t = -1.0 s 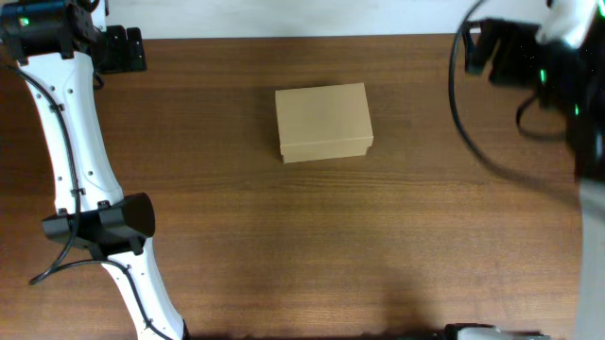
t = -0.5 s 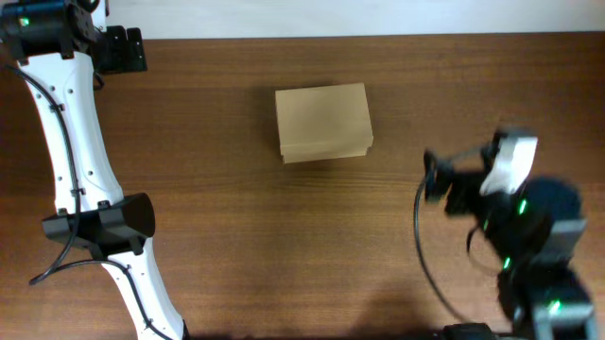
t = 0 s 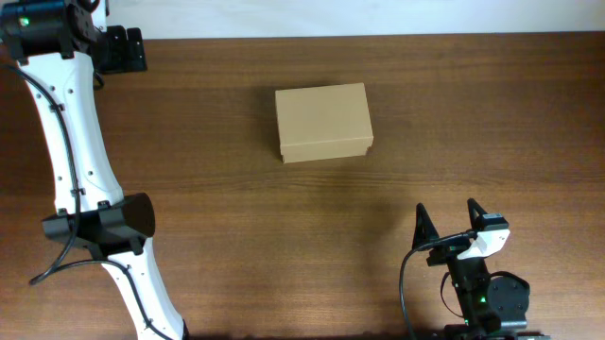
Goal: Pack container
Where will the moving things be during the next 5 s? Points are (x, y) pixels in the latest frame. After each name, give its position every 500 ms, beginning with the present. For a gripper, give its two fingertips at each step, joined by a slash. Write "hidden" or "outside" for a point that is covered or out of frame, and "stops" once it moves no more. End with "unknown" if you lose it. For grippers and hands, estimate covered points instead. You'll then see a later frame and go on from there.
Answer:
robot's left gripper: (81, 65)/(138, 59) (81, 65)/(137, 59) (81, 65)/(137, 59) (82, 66)/(139, 61) (96, 197)/(162, 194) (69, 207)/(137, 190) (91, 198)/(152, 180) (104, 218)/(161, 200) (117, 222)/(170, 206) stops

